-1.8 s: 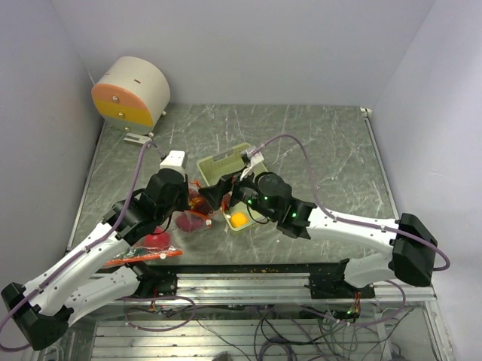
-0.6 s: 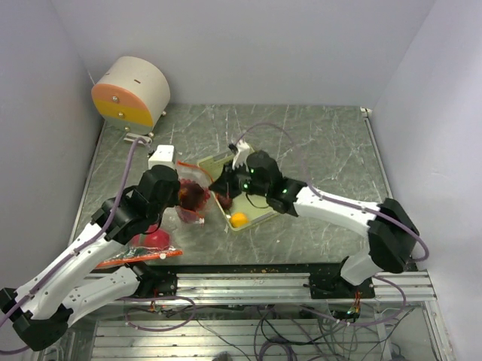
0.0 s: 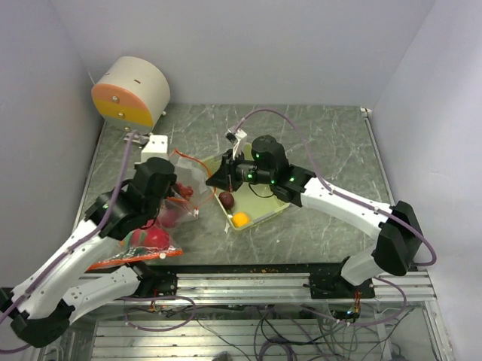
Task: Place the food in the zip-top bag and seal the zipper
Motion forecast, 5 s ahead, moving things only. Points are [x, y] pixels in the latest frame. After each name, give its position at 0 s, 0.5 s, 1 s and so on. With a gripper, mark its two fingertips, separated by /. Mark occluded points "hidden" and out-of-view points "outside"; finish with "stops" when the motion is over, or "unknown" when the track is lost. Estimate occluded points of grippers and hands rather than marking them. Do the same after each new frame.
clear zip-top bag with orange zipper: [185, 190] [190, 202] stops
dark red round fruit: [226, 200] [227, 200] [227, 201] [228, 193] [230, 184] [220, 187] [206, 196] [191, 205] stops
small orange fruit: [241, 220] [241, 220] [241, 220] [240, 220] [238, 221] [237, 221] [237, 221] [237, 221] [238, 221] [239, 220] [239, 209]
robot's left gripper: [162, 176]/[162, 176] [166, 189]/[166, 189] stops
robot's right gripper: [206, 183]/[207, 182] [223, 185]/[241, 177] [225, 193]/[244, 186] [220, 206]/[238, 199] [227, 201]/[238, 197] [215, 197]/[225, 186] [191, 203]/[204, 187] [211, 191]/[231, 174] [237, 210]/[259, 202] [232, 225]/[249, 216] [236, 216]/[247, 210]

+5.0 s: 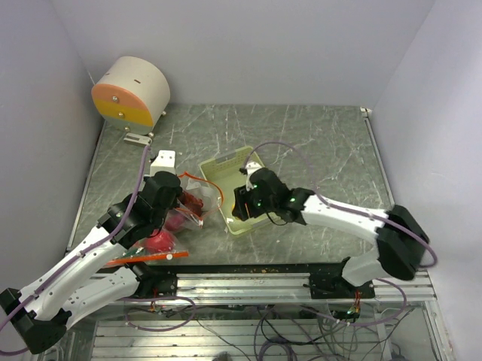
clear zip-top bag with orange zipper: [191, 202] [191, 202] [191, 203] [193, 203] [200, 205] [205, 204] [203, 196] [202, 188] [201, 180] [200, 175] [202, 174]
small orange fruit: [240, 208] [216, 201] [209, 204] [206, 207] [215, 210] [222, 211] [214, 199] [211, 188] [210, 181] [210, 177] [212, 174]
purple sweet potato: [175, 221] [175, 221] [175, 221] [177, 221] [183, 221] [186, 219] [184, 213] [182, 206] [183, 199] [183, 196] [187, 196]
robot's left gripper: [169, 188]/[169, 188] [169, 188]/[169, 188] [169, 188]/[169, 188] [172, 186]/[172, 186] [189, 180]/[189, 180] [201, 181]/[201, 181] [185, 175]/[201, 182] [167, 170]/[193, 187] [179, 174]/[201, 191] [176, 166]/[195, 178] [189, 162]/[198, 168]
robot's right gripper: [235, 212]/[247, 206] [207, 205]/[215, 193] [188, 205]/[205, 186] [196, 203]/[211, 179] [202, 226]/[205, 201] [198, 220]/[204, 203] [196, 206]/[197, 205] [188, 174]/[188, 174] [179, 157]/[180, 157] stops

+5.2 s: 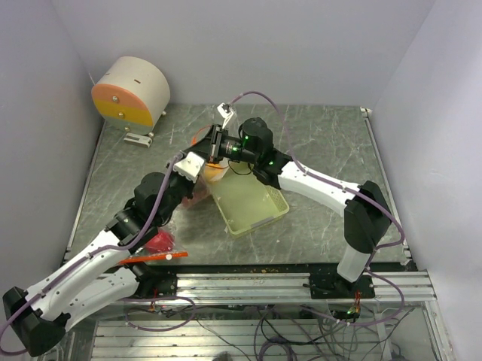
clear zip-top bag with orange zipper: [203, 173] [193, 190] [194, 192] [191, 209] [195, 213] [192, 215] [192, 214] [196, 213] [201, 211] stops
dark red round fruit: hidden [187, 202] [189, 195] [193, 211] [192, 217] [191, 213] [191, 211] [196, 210] [203, 208] stops
small orange fruit: [213, 171] [206, 189] [205, 198] [208, 214] [210, 218] [208, 216] [208, 212] [213, 212] [219, 213] stops
purple sweet potato: [189, 196] [173, 210] [172, 209] [168, 221] [172, 223] [171, 223] [171, 222] [174, 220] stops
robot's left gripper: [197, 166]/[197, 166] [183, 173]/[183, 173] [181, 183]/[181, 183] [184, 191]/[184, 191] [187, 198]/[187, 198] [184, 200]/[184, 200] [184, 200]/[184, 200] [168, 187]/[188, 213] [178, 177]/[195, 199] [194, 178]/[203, 192] [201, 185]/[201, 185]
robot's right gripper: [183, 154]/[183, 154] [198, 159]/[204, 154] [216, 191]/[211, 167] [192, 214]/[189, 188] [182, 208]/[177, 183] [199, 206]/[194, 187] [193, 194]/[193, 193] [203, 179]/[203, 178] [205, 188]/[205, 187] stops

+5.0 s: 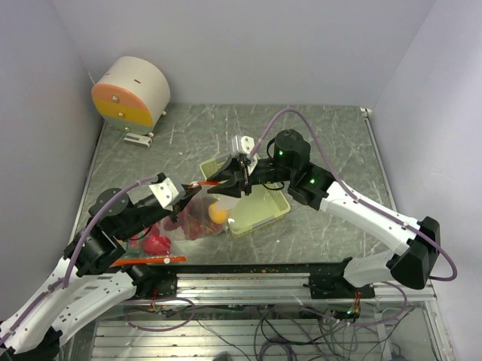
clear zip-top bag with orange zipper: [200, 211] [197, 210] [197, 213] [198, 214] [198, 214] [196, 217] [187, 220] [181, 220] [179, 218] [175, 217] [174, 216]
dark red round fruit: [201, 208] [197, 211] [198, 213] [199, 215] [198, 215] [198, 216] [190, 215] [184, 215] [182, 213] [178, 212] [176, 210]
small orange fruit: [218, 213] [213, 214] [213, 218] [214, 220] [213, 219] [214, 221] [208, 218] [201, 218] [199, 217] [194, 217] [192, 213]
purple sweet potato: [175, 217] [171, 222] [170, 226] [170, 228] [170, 227] [171, 229] [163, 232] [157, 234] [154, 233] [149, 233] [150, 231]
robot's left gripper: [201, 186]/[201, 186] [197, 193]/[197, 193] [197, 197]/[197, 197] [196, 197]/[196, 197] [196, 198]/[196, 198] [196, 198]/[196, 198] [189, 199]/[189, 199] [179, 200]/[179, 200] [172, 201]/[172, 201] [165, 202]/[165, 202] [166, 189]/[166, 189]
robot's right gripper: [207, 191]/[206, 182] [208, 197]/[203, 172] [198, 198]/[191, 182] [192, 195]/[185, 182] [189, 197]/[183, 187] [186, 195]/[185, 192] [189, 191]/[188, 189] [205, 181]/[204, 178] [214, 175]/[213, 173] [220, 173]/[219, 171] [224, 171]/[226, 149]

